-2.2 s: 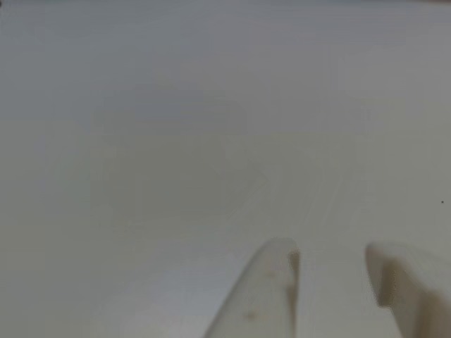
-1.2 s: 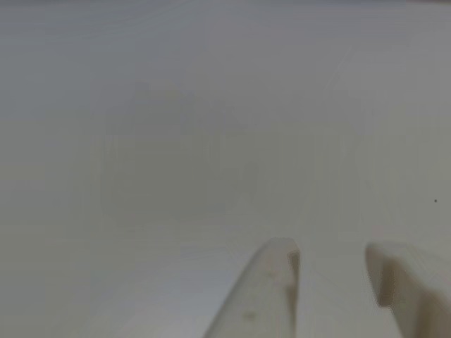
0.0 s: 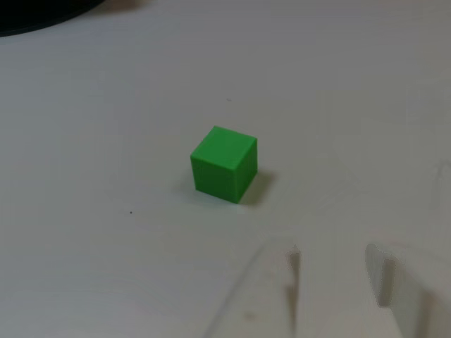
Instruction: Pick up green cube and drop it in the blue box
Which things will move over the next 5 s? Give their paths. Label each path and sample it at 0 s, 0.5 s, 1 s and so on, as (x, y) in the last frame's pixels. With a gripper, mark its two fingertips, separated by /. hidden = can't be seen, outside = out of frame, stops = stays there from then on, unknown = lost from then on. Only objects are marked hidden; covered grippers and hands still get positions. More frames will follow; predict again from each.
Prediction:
green cube: (225, 164) (220, 173) (218, 194) (238, 264) (241, 262) (246, 248) (296, 238) (320, 226) (327, 217) (336, 207) (345, 202)
white robot gripper: (288, 244)/(373, 248) (288, 244)/(373, 248) (288, 244)/(373, 248) (288, 244)/(373, 248) (288, 244)/(373, 248) (288, 244)/(373, 248) (288, 244)/(373, 248) (288, 244)/(373, 248) (288, 244)/(373, 248) (288, 244)/(373, 248) (288, 244)/(412, 247)

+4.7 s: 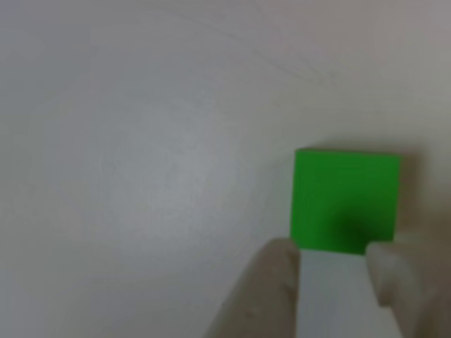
green cube: (345, 202) (345, 202) (345, 202) (399, 163) (433, 216) (431, 229) (400, 244) (433, 296) (433, 295) (409, 299) (384, 306)
white robot gripper: (288, 244)/(373, 248) (288, 244)/(438, 247) (288, 244)/(450, 246) (288, 244)/(450, 246) (288, 244)/(450, 246) (288, 244)/(450, 246) (288, 244)/(450, 246) (288, 244)/(450, 246) (288, 244)/(450, 246) (288, 244)/(450, 243) (286, 244)/(416, 244)

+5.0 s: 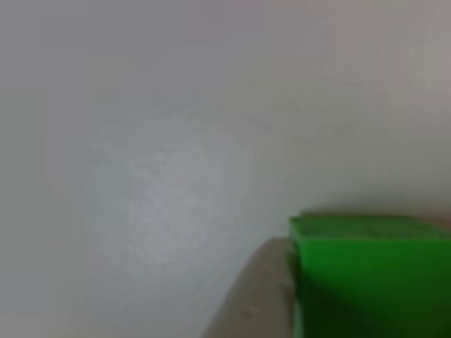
green cube: (384, 306) (384, 306) (384, 306) (384, 306) (384, 306) (384, 306) (384, 306) (384, 306) (384, 306) (341, 280) (249, 234)
white robot gripper: (286, 244)/(416, 244) (286, 244)/(416, 244) (286, 244)/(416, 244) (286, 244)/(416, 244) (286, 244)/(416, 244) (286, 244)/(416, 244) (286, 244)/(416, 244) (286, 244)/(416, 244) (286, 244)/(417, 244) (287, 244)/(427, 243) (288, 244)/(443, 242)

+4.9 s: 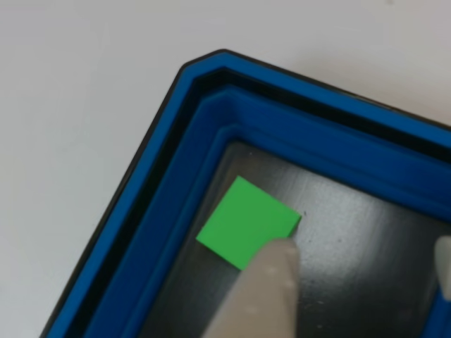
green cube: (249, 229) (250, 254) (245, 209) (239, 163) (230, 68) (251, 37) (362, 74) hidden hidden hidden hidden
white robot gripper: (288, 244)/(443, 242) (288, 244)/(443, 242) (288, 244)/(443, 242) (288, 244)/(443, 242) (288, 244)/(443, 242) (288, 244)/(443, 242) (288, 244)/(443, 242) (288, 244)/(443, 242) (288, 244)/(443, 242) (288, 244)/(443, 242) (288, 244)/(416, 244)

